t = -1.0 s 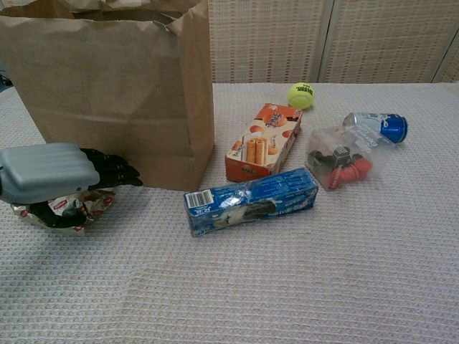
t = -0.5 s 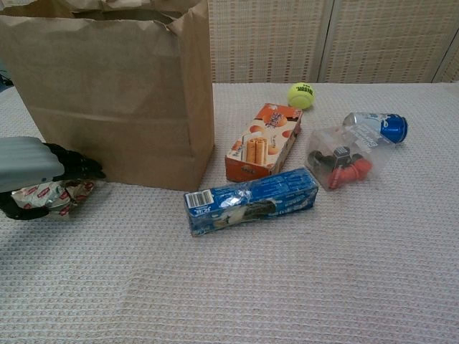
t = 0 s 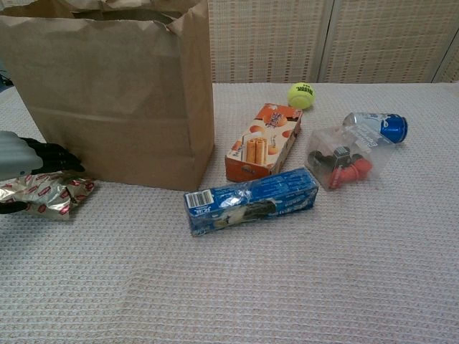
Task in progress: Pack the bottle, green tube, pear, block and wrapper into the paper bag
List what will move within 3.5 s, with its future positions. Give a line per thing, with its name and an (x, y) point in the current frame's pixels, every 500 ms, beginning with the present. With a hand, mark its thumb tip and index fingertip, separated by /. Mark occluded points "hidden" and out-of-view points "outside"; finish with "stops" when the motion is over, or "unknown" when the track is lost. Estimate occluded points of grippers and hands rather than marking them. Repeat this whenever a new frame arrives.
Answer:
crumpled silver and red wrapper: (42, 193) (35, 191) (12, 172) hidden hidden hidden (124, 11) hidden
left robot hand: (26, 206)/(83, 170) (47, 198)/(77, 185) (18, 177)/(42, 166) outside outside outside outside outside

